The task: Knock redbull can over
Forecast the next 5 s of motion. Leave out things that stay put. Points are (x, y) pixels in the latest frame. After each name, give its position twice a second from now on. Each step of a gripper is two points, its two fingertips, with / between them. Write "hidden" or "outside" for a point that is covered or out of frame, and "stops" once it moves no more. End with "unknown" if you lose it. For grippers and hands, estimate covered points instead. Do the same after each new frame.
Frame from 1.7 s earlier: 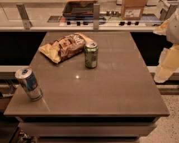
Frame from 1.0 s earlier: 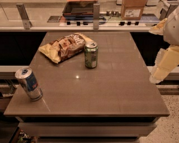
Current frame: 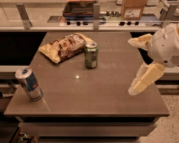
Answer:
robot gripper: (129, 41)/(131, 92) (121, 43)/(122, 94) (113, 45)/(112, 96) (105, 47)/(102, 98) (97, 50)/(90, 100) (88, 52)/(79, 102) (78, 54)/(66, 102) (69, 55)/(55, 101) (62, 58)/(45, 102) (56, 60)/(34, 103) (50, 60)/(25, 103)

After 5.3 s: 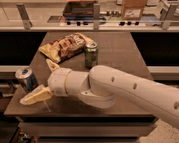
blue and silver Red Bull can: (29, 84) (30, 83) (30, 80) (29, 81) (29, 79) (32, 76) (40, 70) (46, 70) (46, 72) (48, 75) (51, 78)
robot gripper: (47, 60)/(22, 102) (39, 65)/(21, 95) (32, 71)/(24, 86) (30, 72)/(23, 87) (30, 70)/(23, 86) (33, 67)/(27, 82) (40, 62)/(36, 77) (45, 62)/(40, 77) (46, 66)/(40, 80) (47, 69)/(42, 82) (51, 73)/(45, 85)

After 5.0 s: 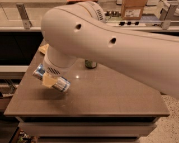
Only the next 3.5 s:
blue and silver Red Bull can: (51, 78) (52, 82) (48, 86) (42, 88) stops
robot gripper: (51, 73)/(45, 85) (51, 77)/(45, 88) (46, 81)/(41, 92) (39, 83)/(36, 95) (37, 83)/(34, 96) (37, 83)/(34, 96) (38, 82)/(35, 95) (41, 68)/(28, 105)

